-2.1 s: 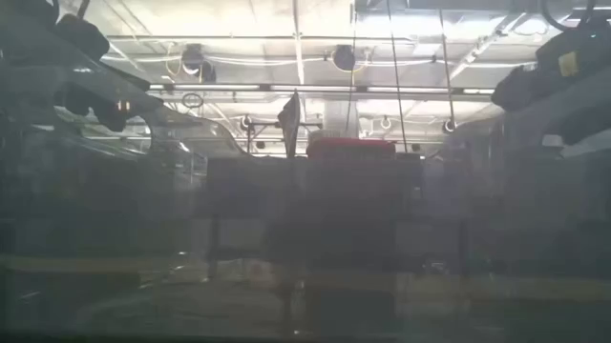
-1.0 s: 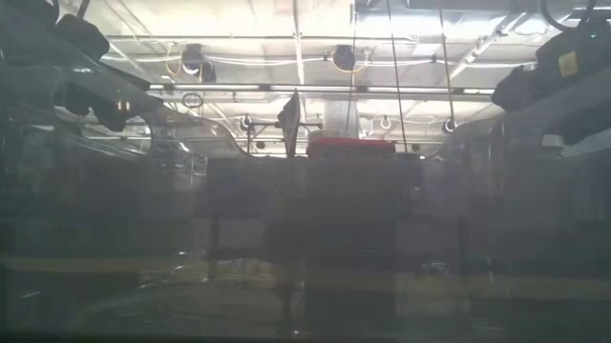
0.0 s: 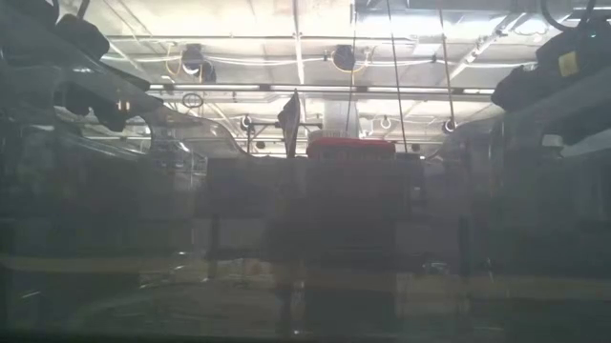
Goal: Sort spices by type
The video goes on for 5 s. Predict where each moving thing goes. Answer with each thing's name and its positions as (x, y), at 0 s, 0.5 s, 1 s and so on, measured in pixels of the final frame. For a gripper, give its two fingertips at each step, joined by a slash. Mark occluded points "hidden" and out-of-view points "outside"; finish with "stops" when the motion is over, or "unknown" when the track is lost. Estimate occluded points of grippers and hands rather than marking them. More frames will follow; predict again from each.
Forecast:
left gripper: (150, 85)/(163, 103) (150, 85)/(163, 103) (152, 46)/(165, 72) (147, 9)/(163, 37) (163, 28)/(178, 45) (178, 47)/(192, 53) (185, 53)/(196, 56) (170, 19)/(177, 40) (204, 26)/(208, 45) (207, 32)/(212, 50) (207, 29)/(214, 48)
right gripper: (468, 138)/(506, 152) (468, 138)/(506, 152) (451, 125)/(493, 143) (430, 40)/(477, 83) (434, 39)/(472, 78) (438, 38)/(467, 73) (445, 40)/(465, 74) (458, 59)/(476, 99) (460, 89)/(480, 128) (458, 111)/(482, 141) (461, 143)/(486, 155)

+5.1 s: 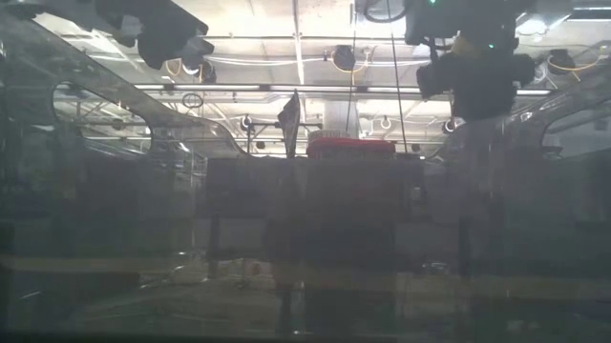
reddish-brown spice container: hidden (439, 111) (456, 129) (458, 166) hidden hidden hidden hidden hidden hidden hidden
left gripper: (207, 29)/(214, 48) (206, 31)/(213, 50) (208, 39)/(215, 57) (209, 42)/(216, 60) stops
right gripper: (462, 150)/(487, 157) (428, 91)/(443, 103) (445, 119)/(456, 128) (449, 157)/(462, 162) (439, 171)/(455, 173) (435, 160)/(447, 163) (431, 149)/(440, 153) (408, 91)/(438, 71) (380, 23)/(415, 24) (358, 31)/(387, 32) (336, 40)/(359, 40)

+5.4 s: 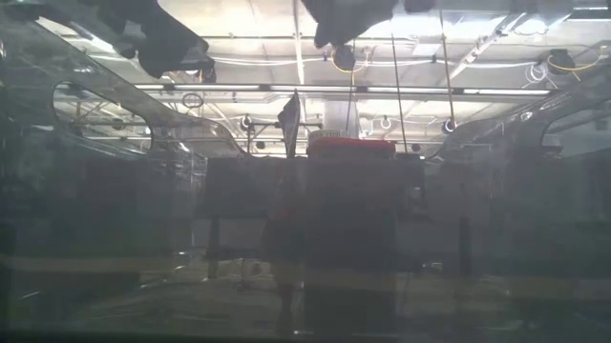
right gripper: (318, 47)/(336, 47) (319, 44)/(341, 45) outside outside outside outside outside outside outside outside (424, 48)/(450, 60)

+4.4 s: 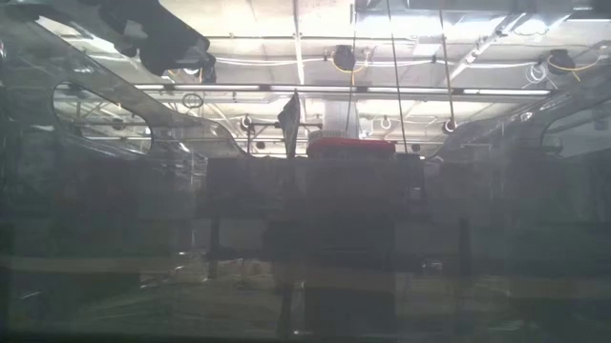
small brown spice jar: hidden (451, 51) (377, 57) (424, 100) hidden hidden hidden hidden hidden hidden hidden
right gripper: outside (434, 46)/(464, 59) (382, 57)/(393, 66) (426, 98)/(435, 104) (439, 128)/(450, 132) (452, 158)/(465, 161) (450, 166)/(466, 169) (448, 169)/(468, 172) (450, 143)/(468, 145) (404, 99)/(435, 85) (340, 122)/(364, 114)

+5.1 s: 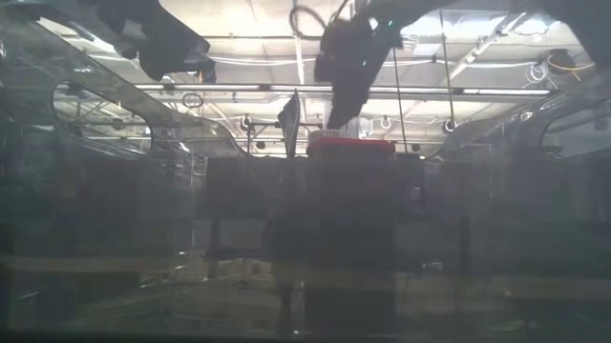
spice container with pale label: hidden hidden hidden hidden hidden (364, 108) (414, 100) (457, 122) (463, 127) (464, 136) (466, 153)
right gripper: (327, 130)/(348, 124) (305, 146)/(339, 151) (307, 164)/(342, 168) (309, 173)/(339, 176) (332, 138)/(357, 142) (355, 102)/(375, 107) (408, 87)/(424, 94) (449, 110)/(465, 116) (456, 116)/(471, 121) (457, 128)/(471, 131) (459, 148)/(474, 151)

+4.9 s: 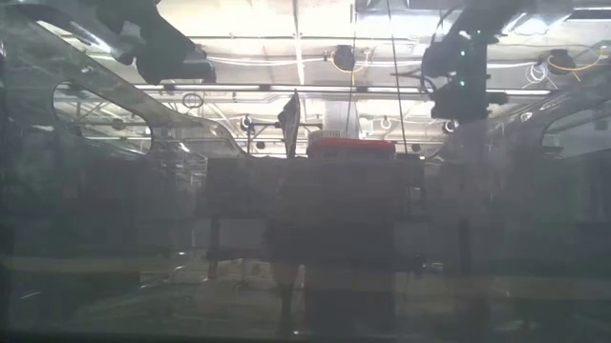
left gripper: (206, 54)/(213, 72) (206, 54)/(213, 72) (206, 54)/(213, 72) (206, 56)/(213, 74) (206, 60)/(212, 76) (206, 61)/(212, 77) (206, 61)/(212, 77) (206, 61)/(212, 77) (204, 58)/(202, 76) (194, 41)/(151, 72) outside
right gripper: (459, 147)/(474, 150) (460, 155)/(475, 158) (462, 163)/(476, 166) (462, 170)/(477, 172) (462, 175)/(478, 177) (459, 174)/(479, 177) (453, 170)/(480, 172) (444, 158)/(476, 161) (434, 123)/(449, 123) (403, 102)/(432, 78) (373, 67)/(401, 48)

